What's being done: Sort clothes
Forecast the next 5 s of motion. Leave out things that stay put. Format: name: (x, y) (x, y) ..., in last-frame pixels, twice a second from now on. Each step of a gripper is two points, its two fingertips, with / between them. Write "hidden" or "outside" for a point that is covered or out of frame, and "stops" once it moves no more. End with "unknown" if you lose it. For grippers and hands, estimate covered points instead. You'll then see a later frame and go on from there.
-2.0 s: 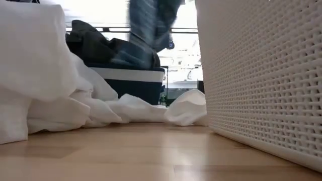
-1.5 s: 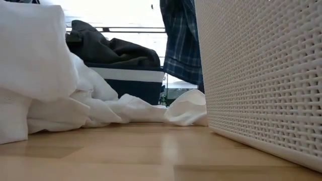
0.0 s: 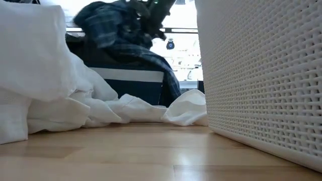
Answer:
blue plaid garment: (123, 40) (124, 57) (118, 55) (115, 51) (115, 50) (115, 50) (114, 50) (110, 41) (112, 46) (114, 54) (113, 50)
navy and white striped bin: (107, 92) (114, 93) (112, 92) stops
right gripper: (132, 42)/(135, 45) (133, 76)/(137, 78) (127, 64)/(137, 66) (154, 45)/(162, 52) (171, 59)/(175, 68) (178, 79)/(179, 87) (168, 84)/(170, 86) (140, 33)/(142, 35) (123, 40)/(125, 42) (125, 66)/(131, 70) (127, 47)/(137, 55)

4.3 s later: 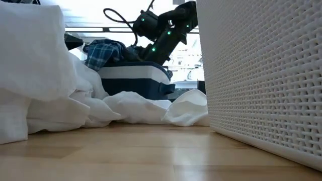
blue plaid garment: (116, 56) (111, 51) (115, 49) (120, 49) stops
large white cloth: (54, 80) (54, 80) (54, 80) (54, 80) (54, 80) (54, 80) (62, 74) (77, 61) (92, 49) (123, 49) (155, 51)
right gripper: (123, 75)/(125, 78) (128, 55)/(138, 61) (124, 39)/(134, 48) (119, 25)/(128, 35) (101, 4)/(108, 14) (65, 6)/(74, 22) outside outside outside outside outside

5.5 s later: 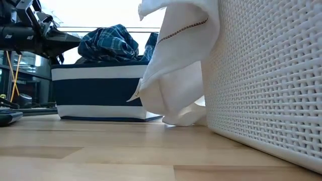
large white cloth: (189, 53) (186, 53) (185, 53) (185, 53) (185, 53) (185, 53) (185, 53) (186, 53) (183, 41) (176, 21) hidden
right gripper: outside outside outside outside outside outside outside (183, 52)/(189, 56) (182, 65)/(185, 67) outside outside

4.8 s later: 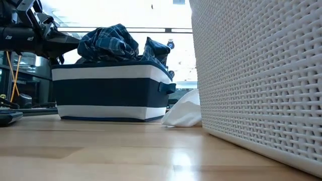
small white cloth: (196, 109) (196, 109) (196, 109) (196, 109) (196, 109) (195, 110) (186, 110) (192, 32) hidden hidden hidden
right gripper: outside outside outside outside (207, 83)/(221, 85) (202, 112)/(215, 114) (198, 104)/(203, 105) outside outside outside outside

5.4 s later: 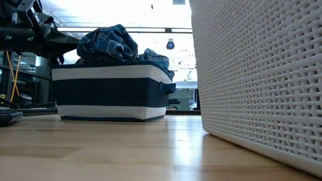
white woven basket: (261, 77) (261, 77) (257, 81) (257, 81) (250, 79) (243, 75) (242, 73) (242, 73) (243, 73) (252, 75) (252, 75)

